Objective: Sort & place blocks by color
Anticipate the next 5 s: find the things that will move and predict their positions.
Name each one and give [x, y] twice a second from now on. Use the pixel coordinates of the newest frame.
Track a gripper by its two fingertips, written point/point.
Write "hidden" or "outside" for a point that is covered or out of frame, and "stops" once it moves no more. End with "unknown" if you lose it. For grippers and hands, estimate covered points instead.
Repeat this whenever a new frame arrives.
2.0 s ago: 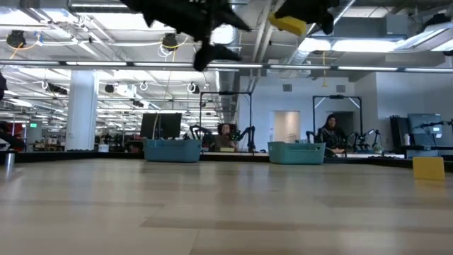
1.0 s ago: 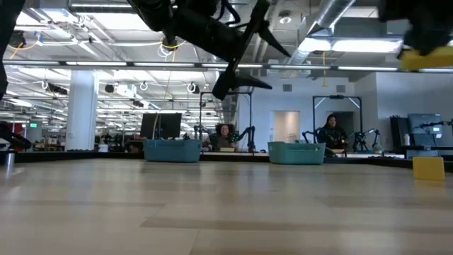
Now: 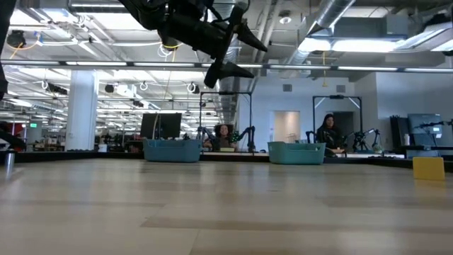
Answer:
robot's left gripper: [254, 75]/[267, 52] [247, 48]/[255, 22] [210, 42]/[222, 20] [170, 78]/[184, 69] [102, 102]/[103, 99] [55, 92]/[45, 83] [73, 112]/[77, 109] outside/[3, 94] outside outside outside
robot's right gripper: outside outside outside outside [403, 9]/[411, 29] outside outside [163, 47]/[168, 55] [151, 26]/[155, 35] [146, 1]/[151, 11] outside

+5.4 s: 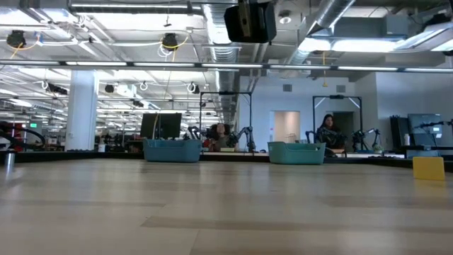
yellow cylinder block: hidden hidden hidden hidden [16, 55] [144, 2] hidden [256, 2] [278, 8] [282, 2] hidden
robot's left gripper: outside outside outside outside outside outside [263, 6]/outside outside [286, 15]/[287, 8] [287, 3]/outside outside
robot's right gripper: outside outside outside outside outside [323, 9]/[327, 40] outside outside outside outside outside

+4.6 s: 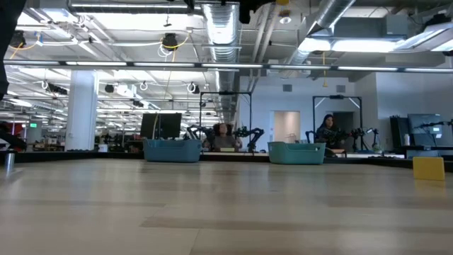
yellow cylinder block: [282, 1] hidden hidden hidden hidden hidden [317, 34] [385, 83] hidden hidden hidden
robot's left gripper: outside outside outside outside [290, 5]/outside [287, 14]/[292, 6] [264, 48]/[273, 42] [261, 58]/[271, 48] [273, 70]/[284, 60] [280, 78]/[291, 69] [278, 72]/[288, 61]
robot's right gripper: outside outside outside outside outside outside/[272, 2] [298, 23]/[300, 28] [354, 75]/[355, 81] outside outside outside

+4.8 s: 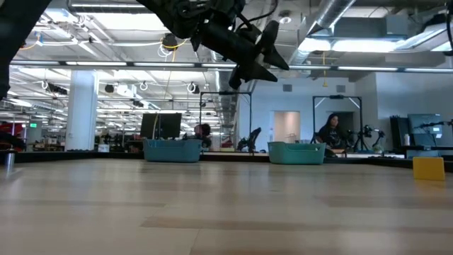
yellow cube block: [428, 168] [428, 168] [428, 168] [423, 163] [418, 159] [397, 129] [353, 63] [317, 9] [317, 12] [347, 55] [414, 73]
robot's left gripper: [277, 79]/[287, 69] [281, 62]/[290, 50] [280, 70]/[290, 59] [278, 73]/[287, 64] [276, 75]/[285, 67] [283, 44]/[292, 34] [304, 10]/outside outside outside [260, 11]/outside [240, 18]/[252, 6]
robot's right gripper: outside [450, 82]/[443, 103] [418, 132]/[420, 134] [423, 161]/[426, 161] [426, 171]/[430, 172] [375, 126]/[379, 131] [324, 35]/[326, 45] outside/[312, 10] outside/[309, 3] [332, 53]/[335, 63] [426, 64]/[429, 78]

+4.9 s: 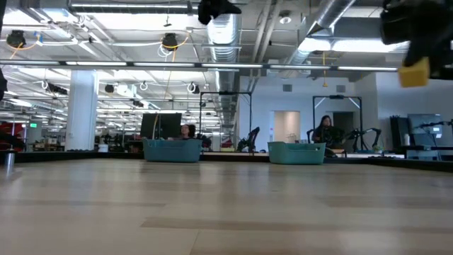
robot's left gripper: [241, 11]/outside [242, 29]/[253, 17] [238, 50]/[250, 40] [231, 54]/[244, 46] [231, 47]/[244, 37] [227, 30]/[239, 20] [226, 45]/[239, 37] [228, 36]/[239, 27] [231, 16]/[232, 16] [220, 2]/[220, 2] outside
robot's right gripper: [399, 64]/[402, 77] outside outside outside outside outside outside outside [366, 21]/[364, 24] outside outside

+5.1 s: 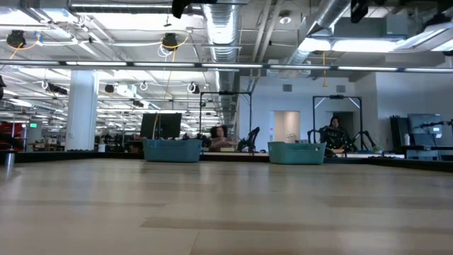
robot's left gripper: outside [203, 7]/[203, 7] [160, 34]/[160, 34] [161, 42]/[161, 42] [142, 38]/[142, 38] [133, 21]/[133, 21] [135, 59]/[135, 59] [136, 66]/[136, 66] [134, 62]/[134, 62] [128, 46]/[128, 46] [119, 54]/[119, 54]
robot's right gripper: outside outside [329, 27]/[329, 27] [342, 26]/[342, 26] [363, 24]/[363, 24] [365, 27]/[365, 27] [358, 32]/[358, 32] [357, 36]/[357, 37] [357, 39]/[357, 39] [357, 46]/[357, 46] [360, 50]/[360, 50]

